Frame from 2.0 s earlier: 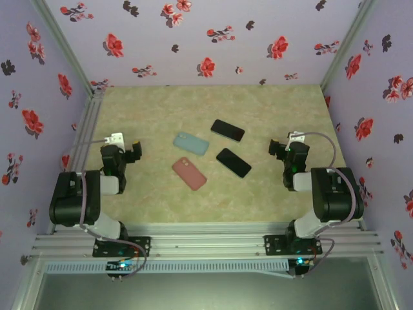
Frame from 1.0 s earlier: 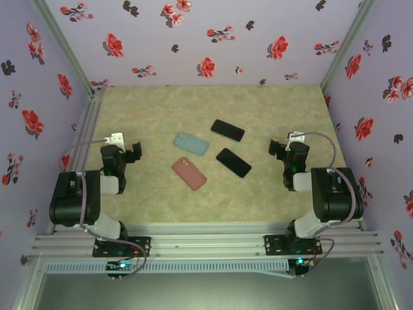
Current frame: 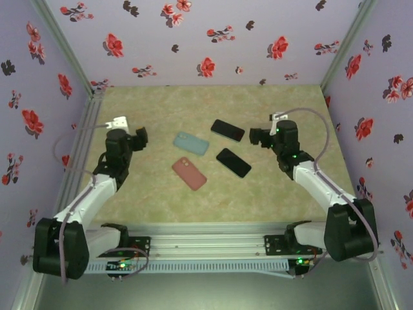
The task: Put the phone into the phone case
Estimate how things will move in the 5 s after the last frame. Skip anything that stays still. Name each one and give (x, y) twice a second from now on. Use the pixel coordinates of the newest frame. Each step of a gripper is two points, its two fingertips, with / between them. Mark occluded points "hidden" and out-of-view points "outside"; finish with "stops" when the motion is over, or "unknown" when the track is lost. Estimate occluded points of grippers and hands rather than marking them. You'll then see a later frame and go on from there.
robot's left gripper: (121, 132)/(140, 129) (158, 146)/(173, 145) (158, 150)/(174, 149) (158, 151)/(174, 151) (158, 152)/(174, 151) (158, 152)/(174, 151) (158, 153)/(174, 152) (159, 153)/(174, 152) (159, 153)/(174, 152) (164, 156)/(178, 155) (173, 154)/(186, 153)
robot's right gripper: (256, 130)/(278, 130) (233, 154)/(252, 150) (224, 159)/(242, 154) (223, 165)/(241, 159) (222, 167)/(240, 160) (223, 170)/(242, 161) (223, 166)/(242, 155) (223, 168)/(240, 159) (224, 168)/(238, 160) stops

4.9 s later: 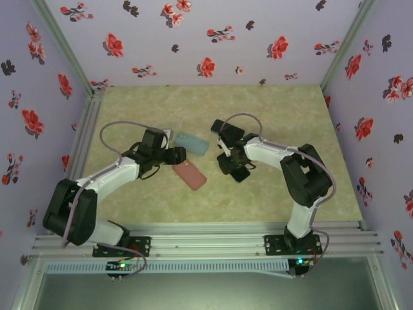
black phone: (233, 167) (242, 164) (244, 164) (244, 164) (244, 164) (243, 165) (243, 165) (242, 166) (239, 168) (234, 169) (230, 170)
robot's left gripper: (170, 154)/(184, 154) (181, 154)/(192, 154) (182, 153)/(193, 153) (182, 153)/(193, 153) (182, 152)/(193, 152) (182, 152)/(193, 152) (182, 152)/(193, 152) (182, 152)/(193, 152) (185, 153)/(196, 153) (199, 151)/(206, 152) (203, 152)/(207, 152)
robot's right gripper: (227, 169)/(239, 162) (224, 165)/(237, 158) (229, 161)/(249, 153) (232, 165)/(252, 159) (234, 166)/(251, 161) (233, 166)/(251, 162) (235, 166)/(249, 162) (235, 167)/(248, 163) (230, 170)/(243, 165) (225, 171)/(238, 165) (223, 171)/(235, 164)

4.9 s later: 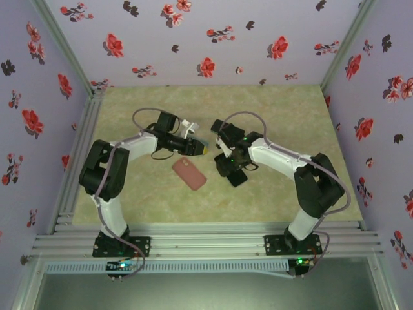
black phone: (231, 170) (228, 170) (226, 171) (226, 171) (225, 171) (225, 171) (225, 171) (224, 171) (224, 171) (223, 172) (221, 152)
robot's left gripper: (203, 152)/(207, 152) (206, 154)/(210, 153) (207, 154)/(211, 153) (211, 158)/(214, 157) (212, 163)/(215, 162) (215, 165)/(217, 164) (215, 165)/(217, 164) (216, 165)/(217, 164) (216, 165)/(217, 164) (216, 165)/(217, 164) (211, 154)/(211, 153)
robot's right gripper: (223, 171)/(236, 165) (221, 171)/(233, 164) (219, 172)/(231, 164) (218, 173)/(230, 165) (218, 173)/(229, 165) (217, 173)/(228, 165) (217, 173)/(228, 165) (217, 173)/(228, 164) (217, 173)/(228, 164) (218, 172)/(229, 164) (230, 158)/(245, 155)

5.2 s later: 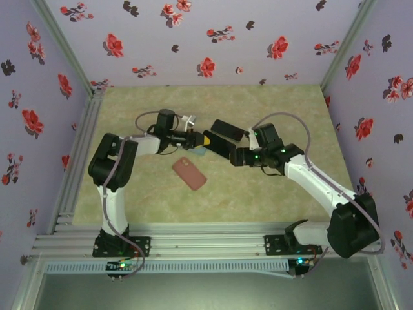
black phone: (220, 145) (218, 133) (216, 138) (217, 139) (217, 139) (215, 138) (214, 139) (214, 142) (217, 147) (218, 151) (220, 156)
robot's left gripper: (209, 143)/(210, 142) (208, 132)/(208, 132) (205, 138)/(206, 137) (207, 138)/(207, 137) (207, 138)/(207, 137) (206, 138)/(206, 137) (205, 138)/(207, 134) (199, 136)/(201, 132) (172, 138)/(177, 135) (171, 161)/(177, 157) (174, 163)/(181, 160)
robot's right gripper: (233, 158)/(248, 158) (233, 147)/(243, 153) (228, 141)/(234, 146) (225, 141)/(230, 145) (225, 140)/(228, 143) (225, 140)/(227, 141) (225, 140)/(226, 140) (226, 144)/(227, 144) (228, 147)/(229, 148) (230, 150)/(230, 151) (232, 153)/(232, 154)

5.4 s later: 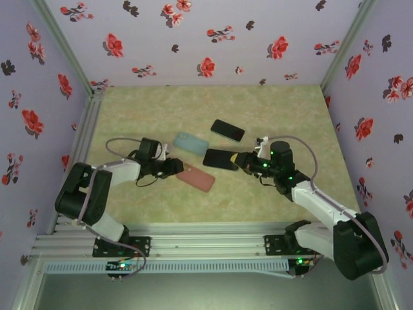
black phone: (221, 160) (213, 165) (204, 171) (200, 173) (198, 174) (196, 175) (195, 175) (193, 174) stops
robot's left gripper: (177, 172)/(184, 169) (171, 168)/(178, 165) (173, 161)/(179, 158) (175, 159)/(181, 157) (175, 163)/(181, 160) (179, 165)/(185, 162) stops
robot's right gripper: (232, 159)/(233, 160) (219, 171)/(220, 171) (210, 171)/(211, 172) (208, 172)/(209, 173) (205, 175)/(206, 176) (204, 175)/(205, 176) (205, 175)/(205, 176) (202, 174)/(203, 175) stops

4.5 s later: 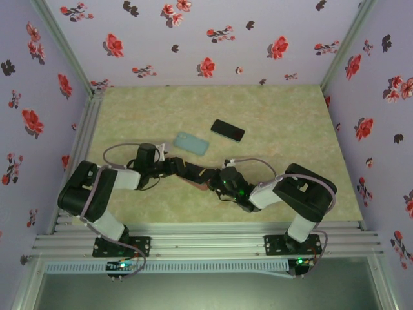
robot's left gripper: (180, 167)/(186, 165) (179, 167)/(185, 165) (180, 168)/(185, 165) (181, 170)/(186, 168) (182, 173)/(188, 171) (182, 174)/(187, 172) (179, 173)/(185, 170) (172, 171)/(178, 167) (174, 168)/(181, 165) stops
robot's right gripper: (202, 174)/(203, 175) (201, 173)/(202, 174) (201, 174)/(204, 177) (201, 175)/(206, 180) (199, 172)/(210, 180) (199, 170)/(212, 178) (199, 171)/(213, 179) (205, 172)/(217, 179) (210, 173)/(213, 175) (207, 174)/(212, 177) (210, 177)/(215, 180)

